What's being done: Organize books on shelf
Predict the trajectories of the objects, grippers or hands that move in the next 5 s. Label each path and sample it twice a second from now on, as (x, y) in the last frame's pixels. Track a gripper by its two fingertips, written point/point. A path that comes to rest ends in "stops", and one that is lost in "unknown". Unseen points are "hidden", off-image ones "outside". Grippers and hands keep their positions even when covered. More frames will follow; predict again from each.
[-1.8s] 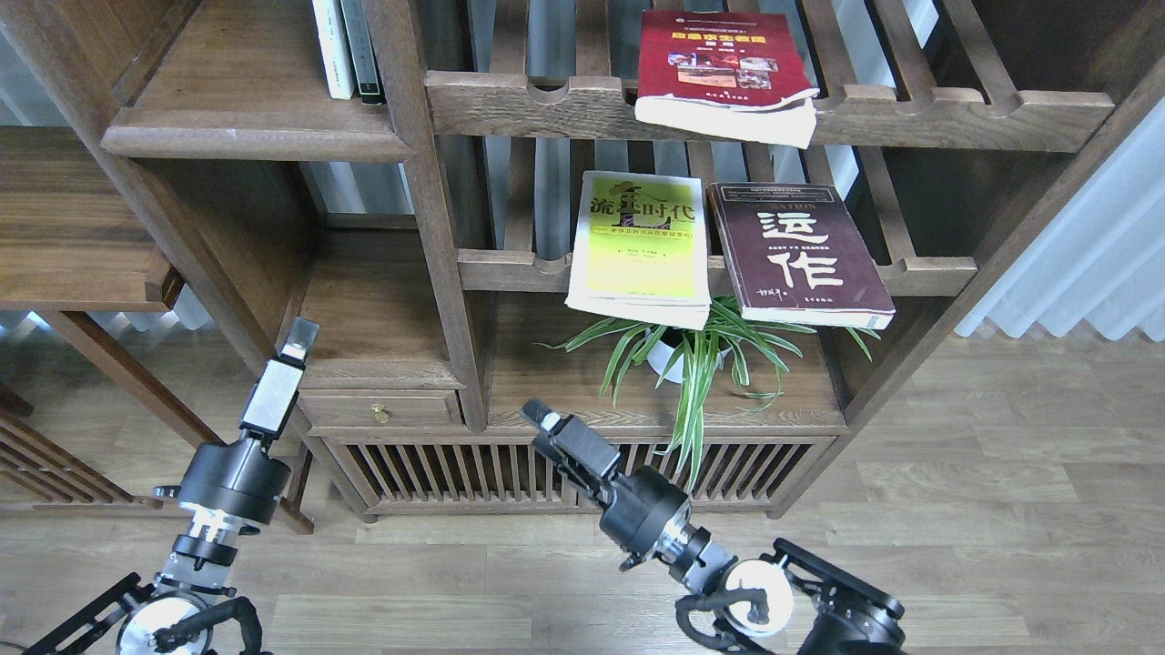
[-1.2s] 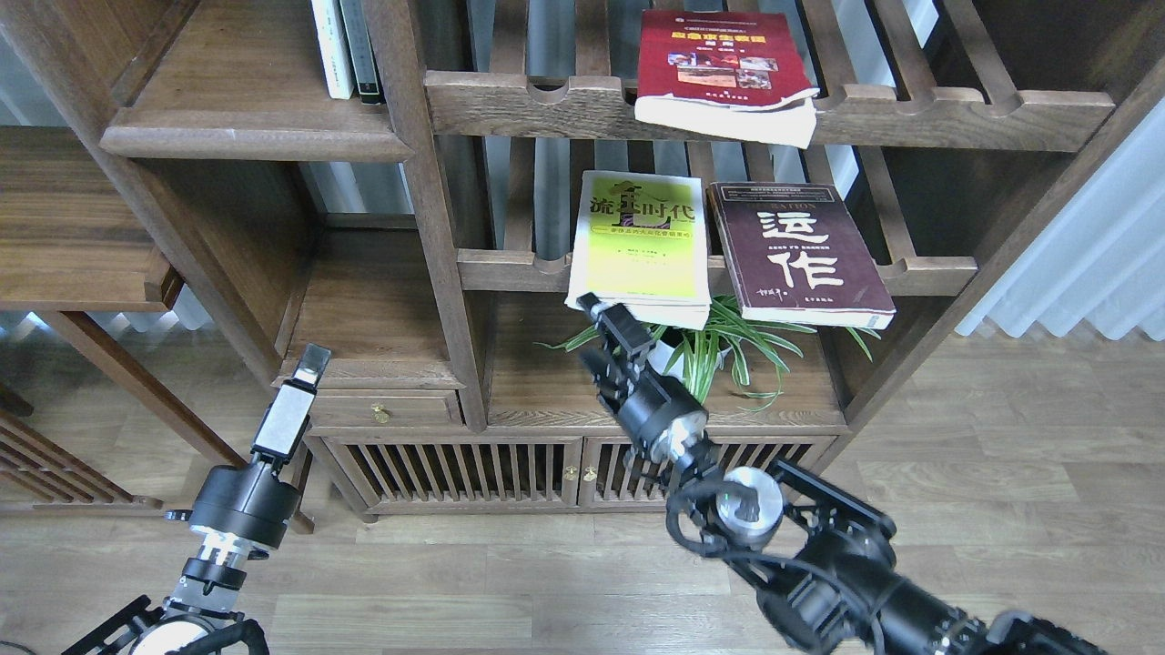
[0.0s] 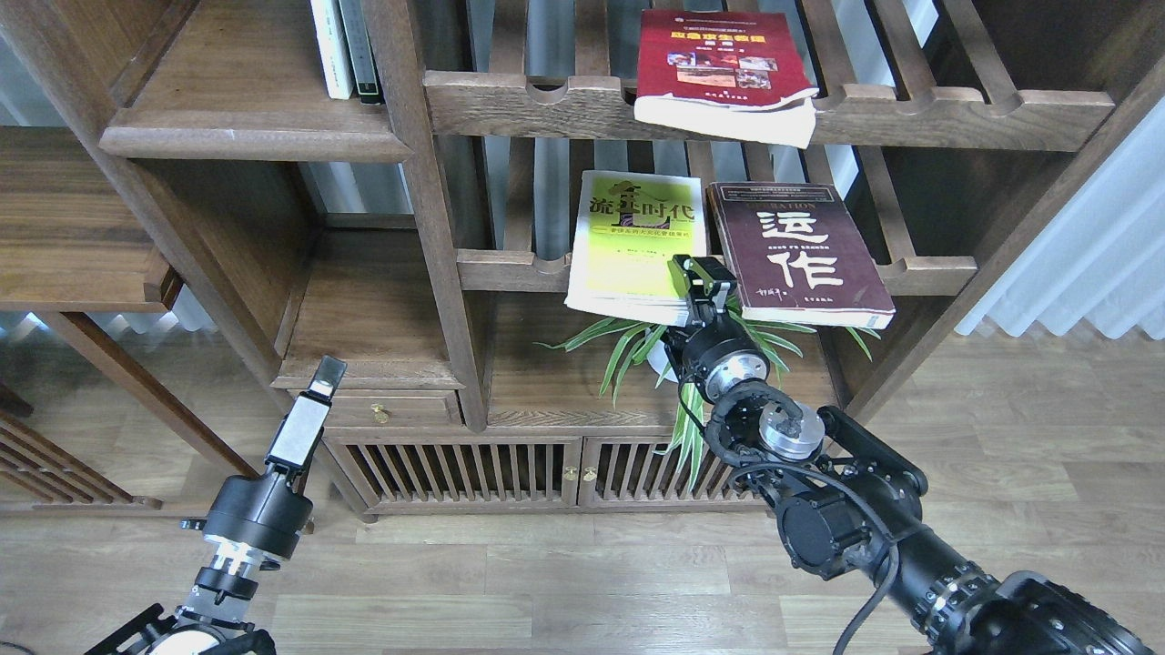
yellow-green book: (639, 247) (639, 247) (627, 228) (603, 222) (585, 290) (521, 408) (499, 462) (485, 482) (479, 500) stops
robot's left gripper: (297, 355)/(380, 393) (298, 365)/(381, 403) (297, 383)/(378, 420) (275, 393)/(359, 421) (253, 386)/(335, 402) (287, 408)/(357, 430) (347, 439)/(411, 469) (406, 458)/(462, 496) (449, 476)/(488, 506) (461, 488)/(486, 510) (469, 490)/(475, 495)
robot's right gripper: (695, 290)/(650, 292) (676, 278)/(661, 279) (669, 259)/(666, 259) (632, 249)/(628, 249) (638, 323)/(635, 323) (570, 439)/(567, 441) (562, 465)/(559, 468) (542, 489)/(539, 492) (521, 506)/(518, 510) (519, 496)/(516, 499) (522, 495)/(518, 499)

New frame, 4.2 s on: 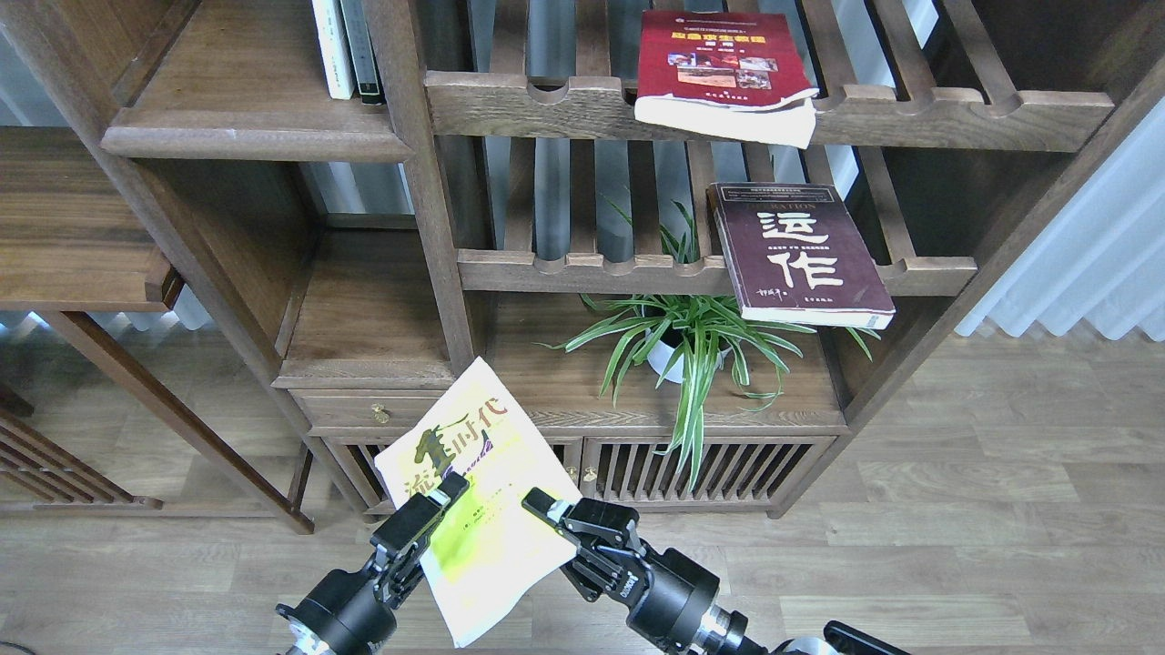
yellow-green book: (479, 502) (476, 500) (473, 498) (469, 498) (456, 496) (447, 490) (441, 480) (393, 376) (346, 254) (221, 127) (156, 68)
robot's left gripper: (454, 482)/(490, 511) (469, 491)/(478, 497) (469, 494)/(475, 499) (465, 496)/(470, 500) (434, 492)/(434, 492) (450, 495)/(450, 495) (428, 458)/(428, 458) (393, 373)/(393, 373) (356, 263)/(356, 263) (238, 140)/(238, 140) (124, 31)/(124, 31)
robot's right gripper: (520, 503)/(517, 507) (523, 494)/(520, 498) (524, 493)/(519, 498) (553, 473)/(508, 521) (605, 455)/(553, 499) (611, 447)/(557, 487) (613, 440)/(560, 480) (613, 434)/(560, 475) (620, 433)/(569, 475) (611, 437)/(559, 481) (602, 439)/(551, 485)

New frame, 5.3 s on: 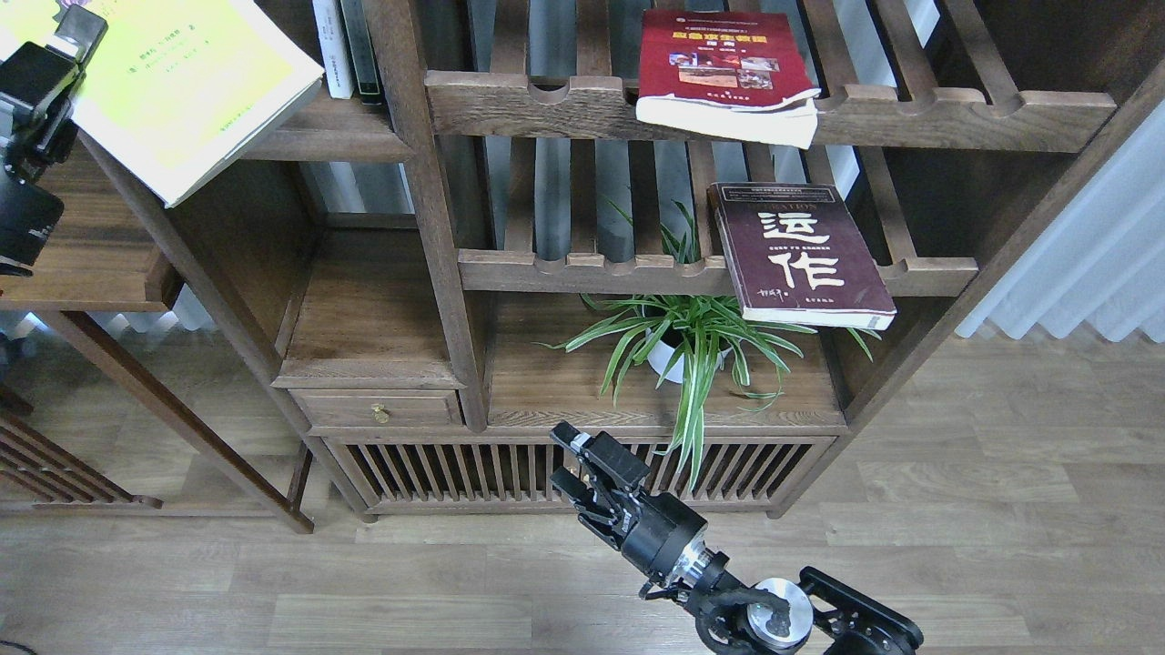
yellow-green book: (155, 55) (159, 39) (166, 30) (144, 23) (163, 13) (209, 13) (242, 16) (265, 22) (279, 36) stops
robot's left gripper: (109, 15)/(109, 15) outside outside outside outside outside outside outside outside outside outside

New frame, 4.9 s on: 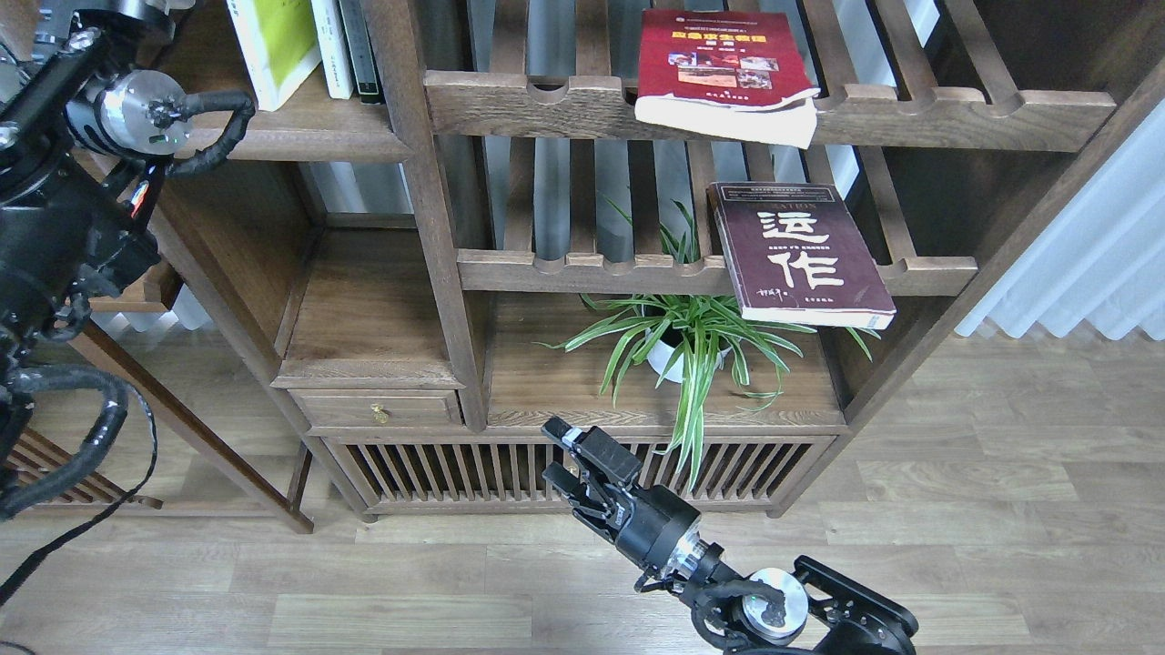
robot's left gripper: outside outside outside outside outside (235, 40)/(355, 103) (352, 216)/(437, 272) (398, 285)/(472, 341) (432, 307)/(499, 368) stops
robot's right gripper: (573, 424)/(520, 476) (564, 403)/(509, 455) (554, 377)/(496, 431) (562, 368)/(503, 419) (572, 356)/(512, 405) (636, 285)/(569, 320) (670, 321)/(606, 349) (753, 294)/(687, 306) (785, 306)/(722, 311) (824, 296)/(761, 296) (831, 290)/(785, 286)

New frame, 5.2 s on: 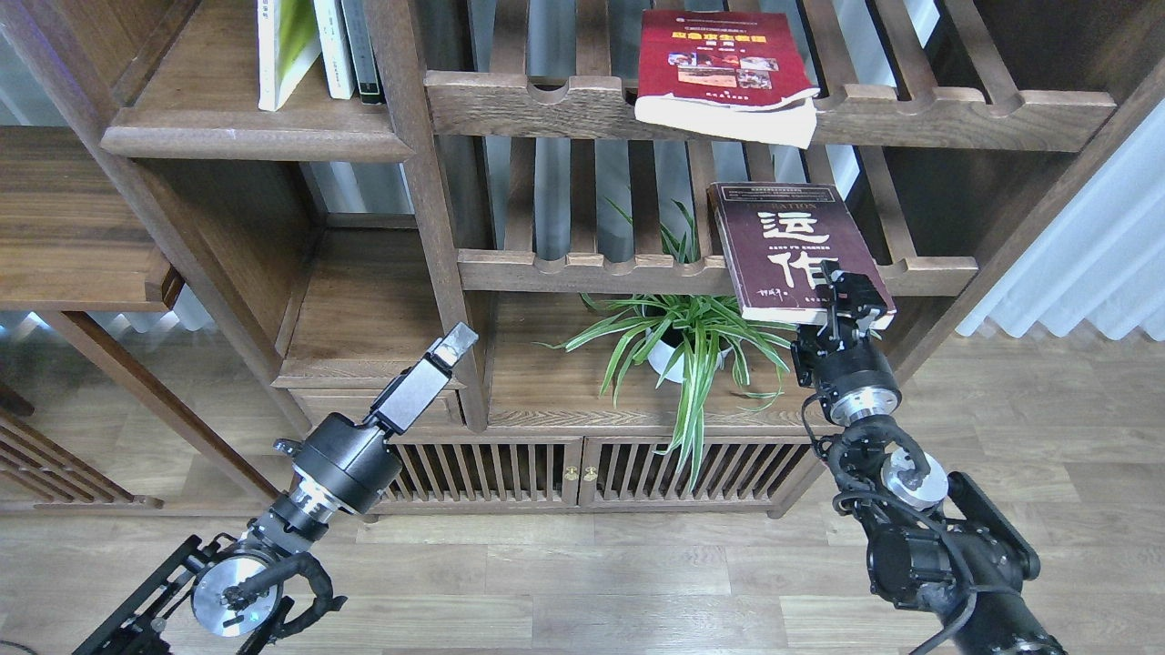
maroon book with white characters: (801, 255) (801, 255) (806, 246) (812, 238) (813, 221) (714, 276) (655, 350) (579, 424) (544, 453) (505, 467) (495, 471)
robot's left gripper: (434, 307)/(499, 368) (434, 307)/(499, 368) (433, 305)/(498, 366) (426, 311)/(493, 371) (398, 324)/(472, 372) (414, 364)/(481, 410) (404, 382)/(468, 429) (422, 422)/(480, 475) (441, 438)/(497, 491) (444, 440)/(497, 488) (466, 442)/(502, 472)
robot's right gripper: (827, 291)/(786, 287) (814, 283)/(786, 279) (805, 275)/(779, 272) (808, 256)/(804, 255) (804, 253)/(801, 253) (713, 321)/(711, 321) (665, 391)/(663, 392) (602, 454)/(600, 455) (569, 481)/(567, 483) (535, 494)/(532, 496) (528, 496)/(525, 498)

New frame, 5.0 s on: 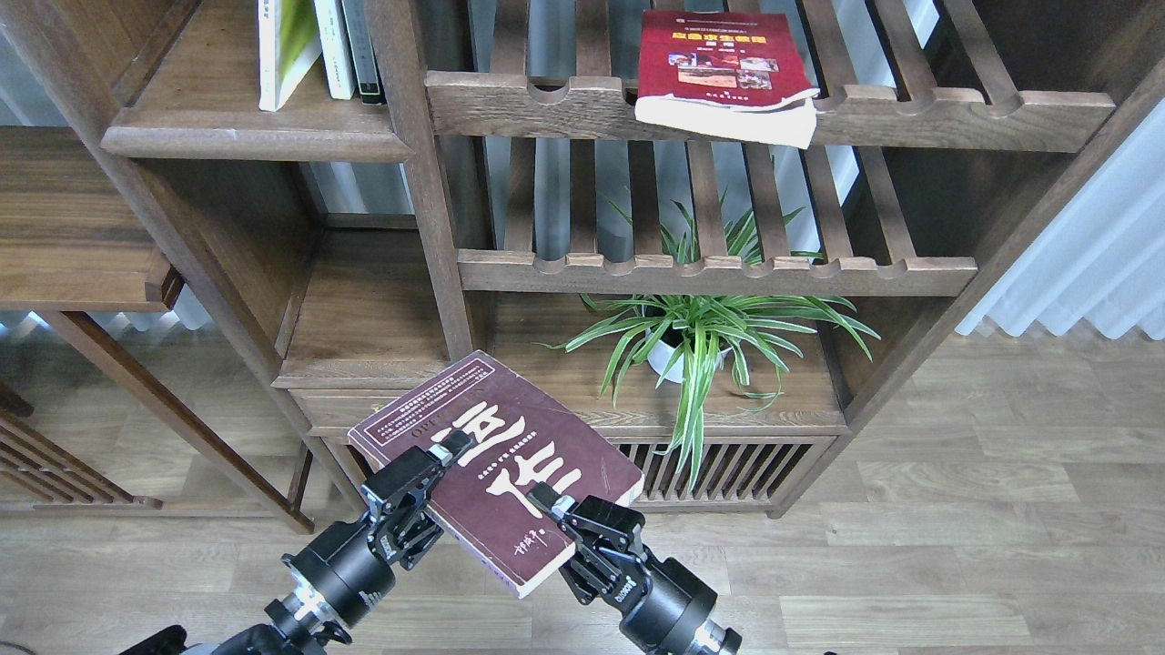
maroon book with white characters: (495, 471) (499, 469) (508, 466) (499, 460) (468, 458) (421, 445) (319, 361) (227, 258) (203, 100) (155, 46) (109, 27)
robot's left gripper: (467, 442)/(502, 472) (494, 455)/(500, 461) (506, 459)/(512, 465) (497, 455)/(503, 460) (468, 453)/(470, 456) (423, 435)/(424, 437) (332, 364)/(332, 365) (254, 269)/(254, 269) (213, 88)/(213, 88) outside outside
robot's right gripper: (528, 496)/(525, 498) (525, 494)/(522, 497) (540, 479)/(507, 509) (582, 456)/(538, 490) (650, 423)/(603, 445) (661, 402)/(614, 423) (647, 408)/(599, 430) (644, 407)/(597, 430) (643, 393)/(596, 417) stops

